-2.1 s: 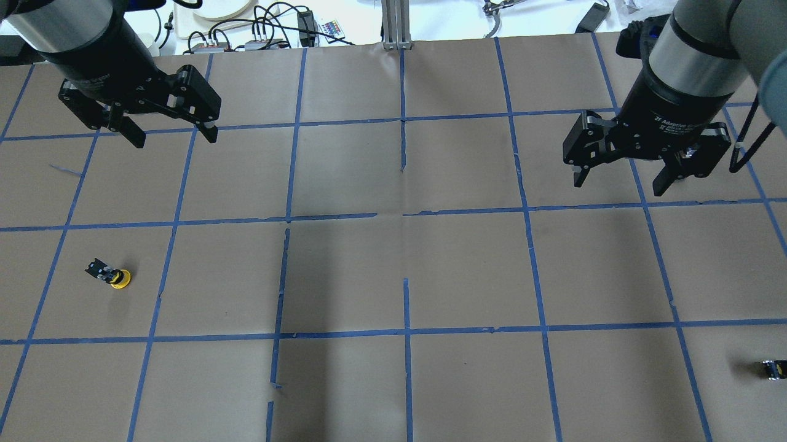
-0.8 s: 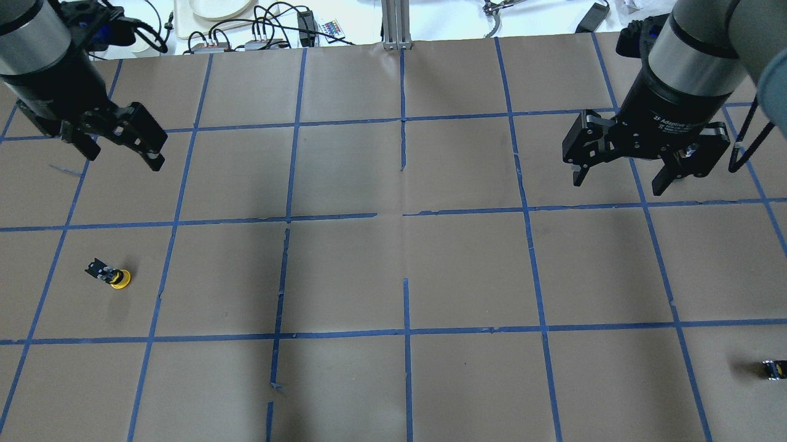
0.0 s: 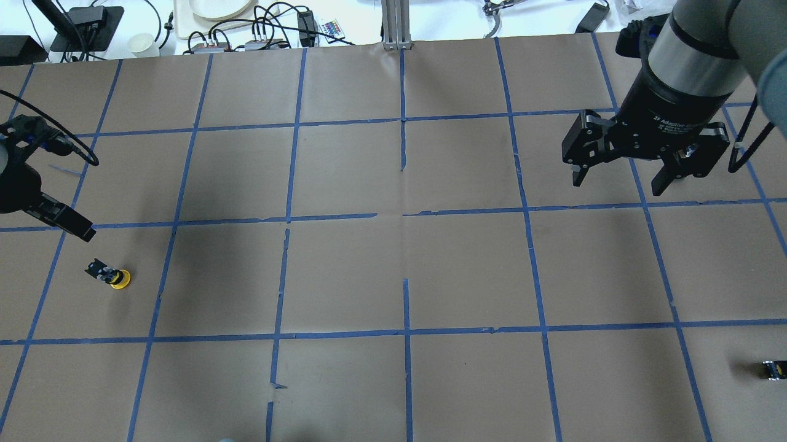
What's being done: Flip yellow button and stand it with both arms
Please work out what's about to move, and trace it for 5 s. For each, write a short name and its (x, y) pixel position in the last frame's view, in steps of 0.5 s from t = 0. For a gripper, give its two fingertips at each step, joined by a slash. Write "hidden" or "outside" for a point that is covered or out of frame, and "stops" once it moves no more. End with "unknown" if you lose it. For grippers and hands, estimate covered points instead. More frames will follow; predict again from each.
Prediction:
yellow push button: (108, 274) (108, 274) (108, 274) (108, 274) (108, 274) (108, 274) (104, 268) (149, 263) (265, 243) (353, 218) (428, 197)
robot's left gripper: (46, 215)/(89, 234) (65, 252)/(104, 267) (76, 251)/(112, 266) (83, 257)/(117, 273) (86, 262)/(118, 275) (92, 266)/(113, 274) (87, 262)/(104, 269) (127, 258)/(142, 263) (248, 240)/(260, 240) (353, 216)/(362, 205) (422, 206)/(429, 188)
robot's right gripper: (582, 181)/(655, 190) (582, 181)/(656, 190) (582, 182)/(656, 190) (581, 181)/(655, 190) (582, 178)/(656, 188) (589, 183)/(666, 194) (587, 201)/(664, 213) (585, 189)/(662, 200) (583, 198)/(658, 212) (555, 177)/(616, 214) (543, 133)/(586, 189)

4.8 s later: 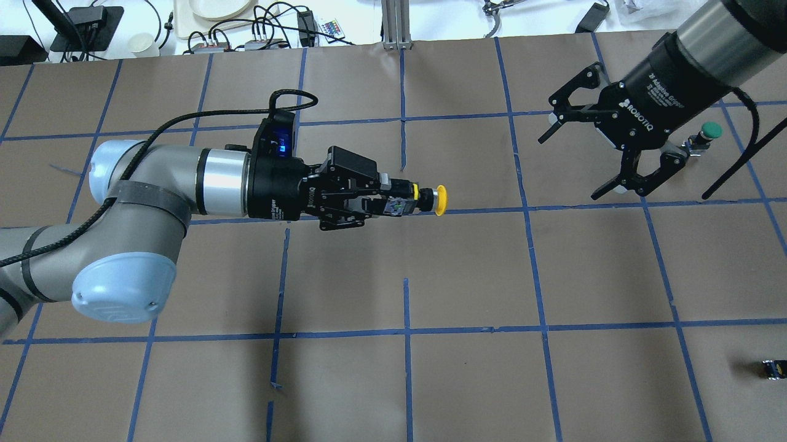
yellow push button: (414, 200) (454, 190) (461, 185) stops
robot's left gripper: (403, 208)/(410, 191) (442, 199)/(450, 180) (448, 196)/(456, 176) stops
robot's right gripper: (546, 144)/(594, 195) (525, 109)/(554, 171) (508, 98)/(523, 161) (499, 119)/(511, 180) (494, 130)/(507, 193) (488, 156)/(502, 221) (485, 165)/(500, 231) (483, 164)/(496, 228) (479, 160)/(488, 215) (475, 172)/(480, 201) (475, 172)/(480, 201)

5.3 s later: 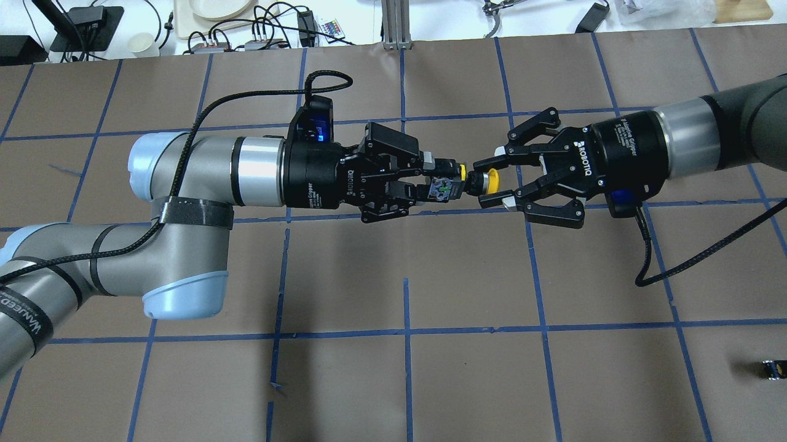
yellow push button: (464, 180) (467, 179) (489, 176) (541, 179) (613, 196) (707, 216) (733, 207) (750, 200) (756, 197) (749, 194) (734, 200)
robot's left gripper: (451, 193)/(457, 171) (439, 197)/(451, 153) (404, 179)/(413, 125) (356, 162)/(364, 111) (318, 172)/(342, 130) (279, 175)/(320, 142) (212, 158)/(272, 138) (178, 160)/(243, 162) (187, 134)/(248, 138) stops
robot's right gripper: (476, 172)/(480, 201) (478, 171)/(483, 200) (500, 165)/(505, 194) (546, 159)/(557, 187) (631, 187)/(651, 209) (713, 201)/(740, 207) (738, 194)/(760, 187) (763, 196)/(776, 183) (776, 196)/(782, 179) (761, 196)/(765, 178) (748, 204)/(752, 186)

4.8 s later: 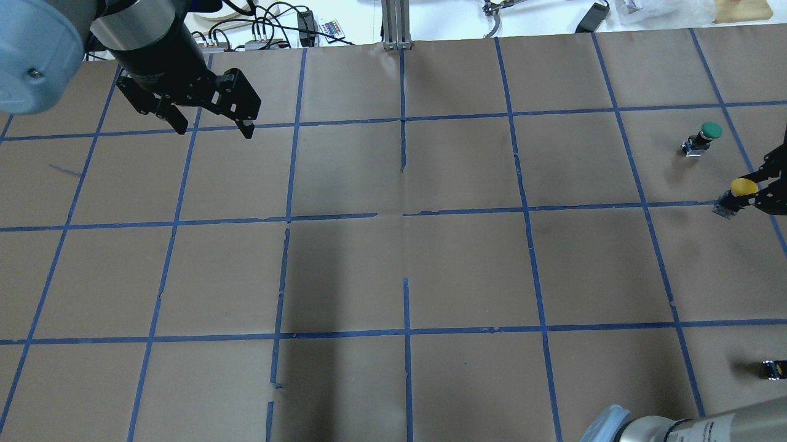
yellow push button: (735, 198) (731, 204) (730, 206) (729, 207) (727, 209) stops
robot's right gripper: (751, 200)/(755, 182) (746, 209)/(749, 191) (749, 213)/(749, 194) (747, 214)/(746, 194) (744, 216)/(742, 197) (743, 217)/(741, 197) (746, 223)/(744, 189) (760, 211)/(762, 176) (773, 193)/outside (730, 172)/(776, 144) (649, 176)/(712, 177)

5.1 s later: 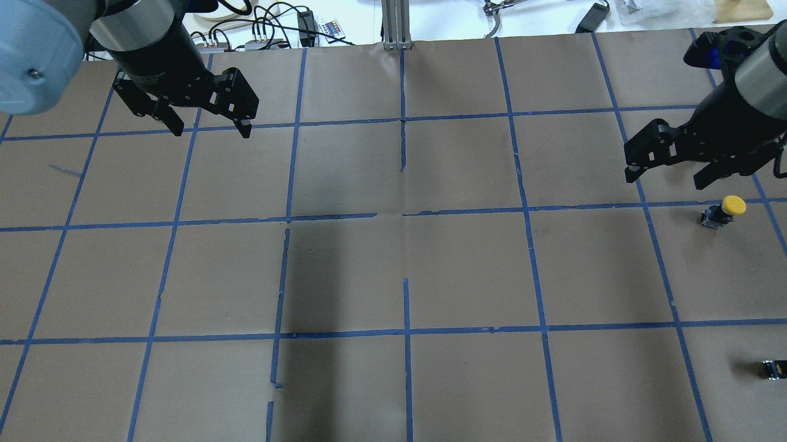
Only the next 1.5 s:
robot's right gripper: (635, 177)/(700, 183) (581, 165)/(654, 177) (558, 188)/(630, 197) (568, 164)/(639, 174)

